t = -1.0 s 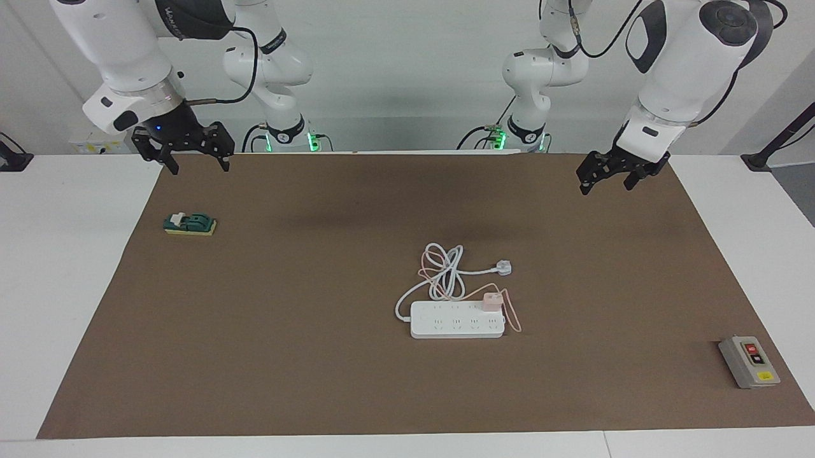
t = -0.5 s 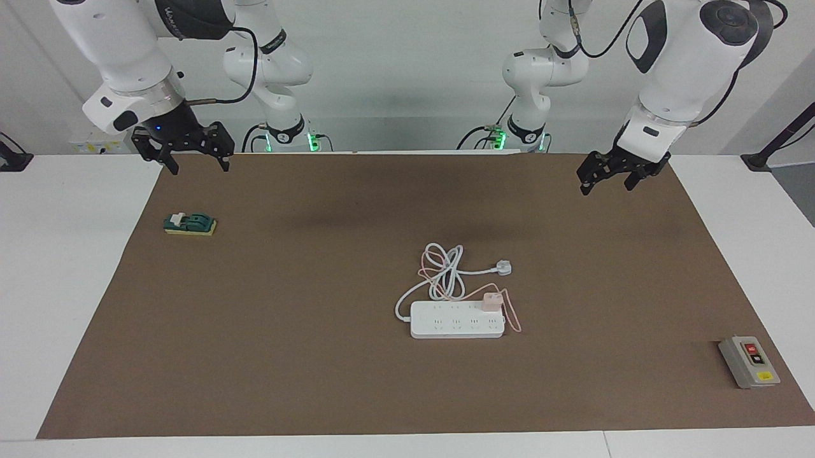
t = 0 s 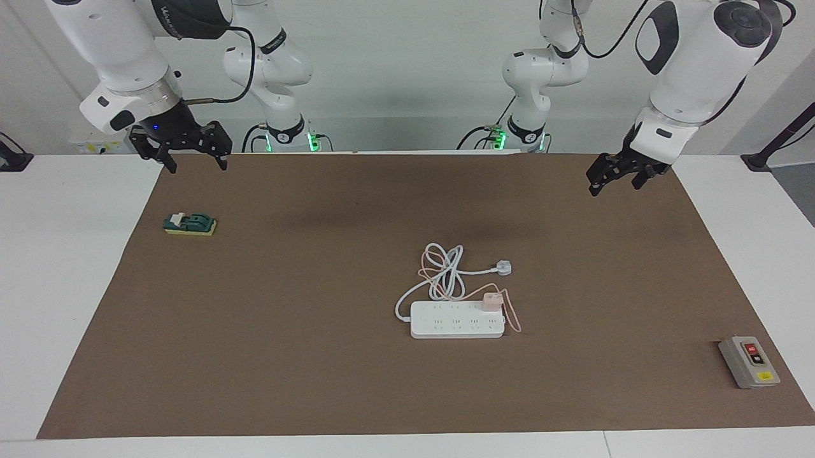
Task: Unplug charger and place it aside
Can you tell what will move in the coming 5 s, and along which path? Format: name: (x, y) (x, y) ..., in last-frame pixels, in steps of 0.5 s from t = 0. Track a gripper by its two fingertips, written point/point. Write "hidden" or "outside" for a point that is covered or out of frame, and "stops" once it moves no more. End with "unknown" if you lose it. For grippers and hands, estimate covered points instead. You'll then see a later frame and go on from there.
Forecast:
robot's left gripper: (595, 192)/(635, 186) (591, 206)/(621, 188) (568, 247)/(580, 216) (526, 293)/(520, 256) (510, 309)/(501, 274) (501, 313)/(493, 279) (499, 315)/(491, 282) (498, 314)/(491, 288) (495, 308)/(492, 298) (495, 308)/(492, 298) (504, 303)/(502, 293)
robot's right gripper: (177, 169)/(224, 167) (218, 177)/(259, 184) (295, 217)/(323, 233) (360, 255)/(375, 283) (407, 278)/(416, 310) (424, 297)/(429, 332) (438, 295)/(444, 329) (432, 301)/(439, 334) stops

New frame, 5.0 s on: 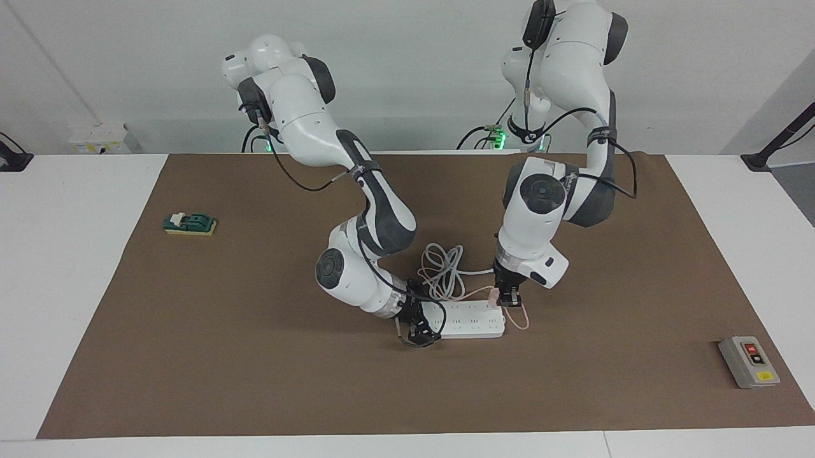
pink charger: (498, 296) (568, 273) (637, 258) (620, 277) (611, 286) stops
robot's left gripper: (501, 304)/(498, 294) (571, 279)/(570, 268) (641, 263)/(643, 253) (628, 261)/(631, 251) (630, 249)/(650, 225) (618, 198)/(654, 188) (586, 172)/(627, 168) (590, 173)/(632, 174) (592, 173)/(634, 174) (595, 174)/(637, 175) (600, 175)/(642, 176)
robot's right gripper: (431, 304)/(438, 336) (431, 304)/(438, 336) (422, 299)/(428, 334) (376, 271)/(383, 307) (285, 230)/(307, 254) (213, 206)/(255, 212) (177, 170)/(224, 169) stops

